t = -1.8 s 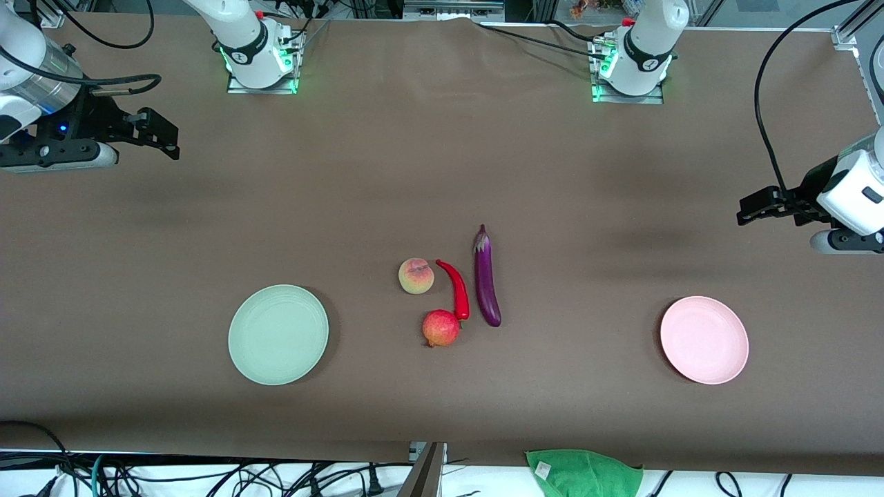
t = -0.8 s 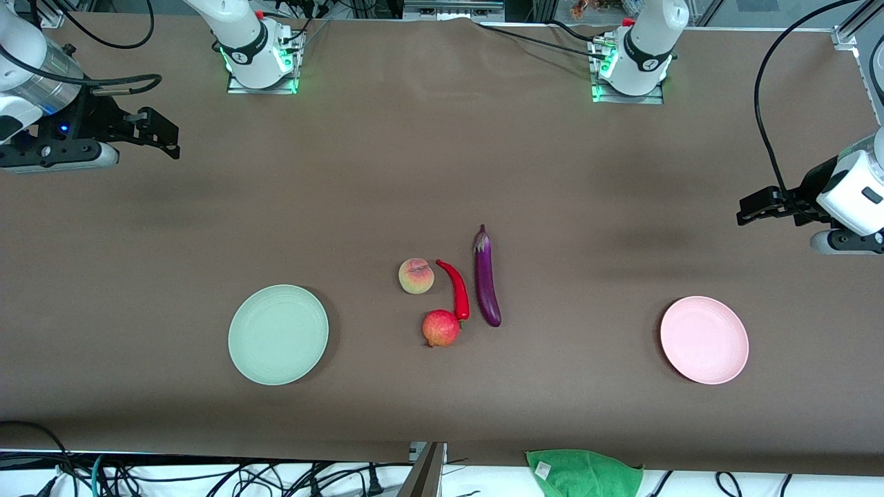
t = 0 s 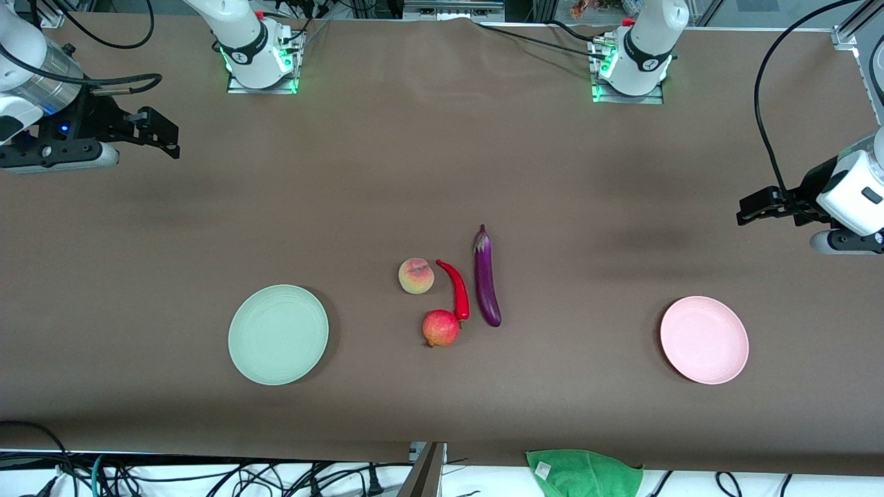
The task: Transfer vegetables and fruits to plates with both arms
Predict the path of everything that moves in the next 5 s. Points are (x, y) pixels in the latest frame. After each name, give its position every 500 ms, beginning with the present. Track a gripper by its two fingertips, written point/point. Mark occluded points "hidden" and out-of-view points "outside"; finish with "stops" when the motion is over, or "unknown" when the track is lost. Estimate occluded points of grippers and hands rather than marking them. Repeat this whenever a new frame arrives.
peach: (416, 276) (416, 276) (416, 276) (416, 276) (416, 276) (416, 276) (411, 283) (362, 296) (298, 315) (300, 320) (302, 311)
robot's left gripper: (740, 220)/(793, 220) (740, 220)/(793, 220) (740, 220)/(792, 220) (739, 220)/(792, 220) (747, 224)/(799, 222) (732, 228)/(781, 226) (667, 263)/(712, 262) (587, 294)/(627, 289) (491, 283)/(527, 276) (468, 281)/(503, 277) (482, 290)/(497, 288)
robot's right gripper: (120, 159)/(175, 155) (121, 160)/(176, 155) (231, 198)/(281, 192) (378, 250)/(418, 250) (393, 260)/(431, 260) (395, 270)/(431, 269) (398, 277)/(428, 275) (343, 288)/(375, 283) (273, 313)/(305, 303) (277, 318)/(308, 307) (273, 316)/(313, 303)

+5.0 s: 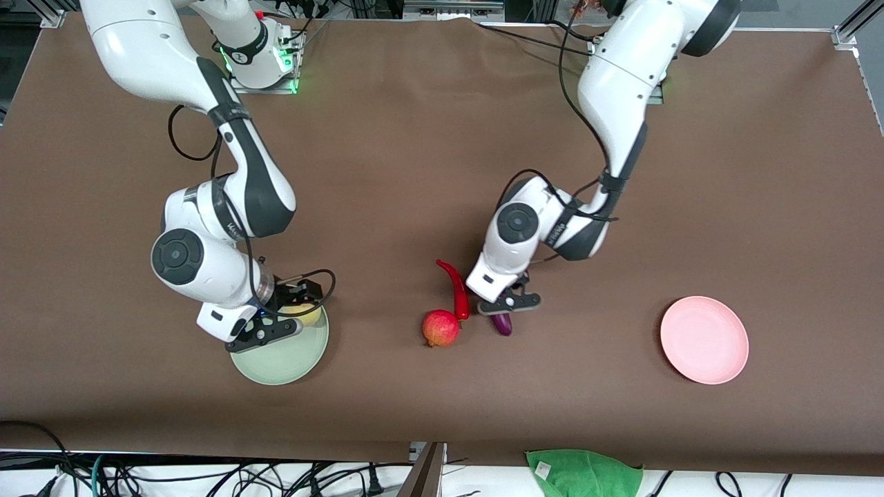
peach: (303, 311) (305, 315) (305, 319) (305, 324) stops
red pomegranate: (441, 329) (441, 329) (439, 332) (436, 336) (434, 340) (427, 342) (424, 345) stops
purple eggplant: (497, 286) (604, 323) (653, 333) (674, 330) (695, 326) (692, 324) stops
red chili pepper: (457, 290) (457, 290) (457, 290) (457, 290) (457, 290) (457, 290) (457, 290) (457, 290) (457, 290) (480, 304) (515, 320)
robot's left gripper: (483, 291)/(498, 289) (589, 333)/(605, 334) (683, 338)/(698, 343) (692, 331)/(707, 337) (687, 330)/(709, 338) (650, 331)/(685, 340) (547, 317)/(583, 316) (476, 295)/(513, 292) (449, 285)/(484, 281) (456, 292)/(476, 291) (511, 328)/(522, 327)
robot's right gripper: (273, 315)/(314, 303) (367, 298)/(406, 295) (414, 313)/(450, 312) (419, 322)/(454, 321) (419, 331)/(446, 329) (398, 329)/(416, 326) (363, 326)/(373, 325) (399, 342)/(435, 336) (398, 355)/(435, 348) (401, 356)/(435, 349) (407, 364)/(421, 361)

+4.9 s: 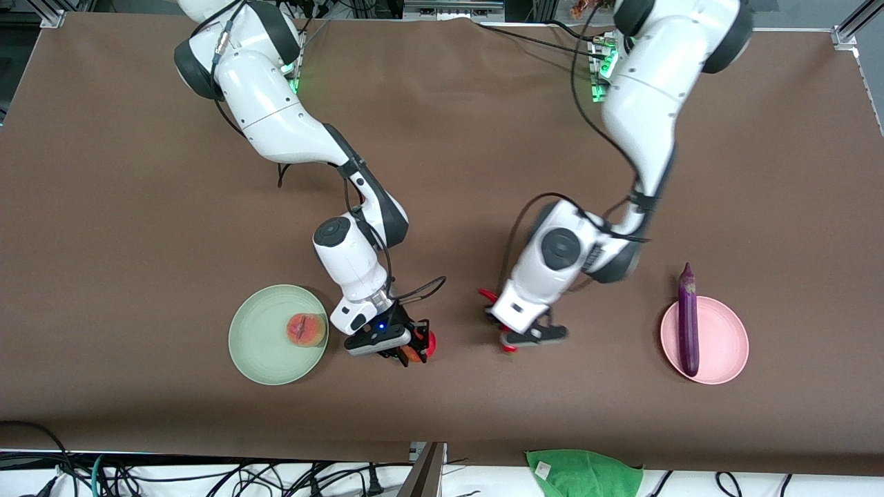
red pomegranate: (418, 344) (415, 342) (414, 341) (415, 341) (413, 341) (378, 341) (320, 340) (262, 340) (252, 341) (257, 343) (260, 344)
red chili pepper: (503, 319) (613, 330) (692, 335) (713, 332) stops
robot's left gripper: (499, 324)/(510, 322) (620, 341)/(633, 344) (692, 337)/(703, 343) (706, 334)/(717, 340) (699, 334)/(727, 349) (686, 313)/(727, 326) (699, 245)/(748, 251) (751, 204)/(810, 207) (742, 193)/(799, 193) stops
robot's right gripper: (406, 364)/(424, 360) (411, 363)/(415, 362) (405, 359)/(436, 352) (398, 355)/(435, 348) (399, 353)/(430, 346) (390, 355)/(422, 349) (329, 353)/(365, 346) (236, 355)/(270, 345) (238, 352)/(277, 343) (241, 347)/(282, 336) (219, 338)/(265, 326)

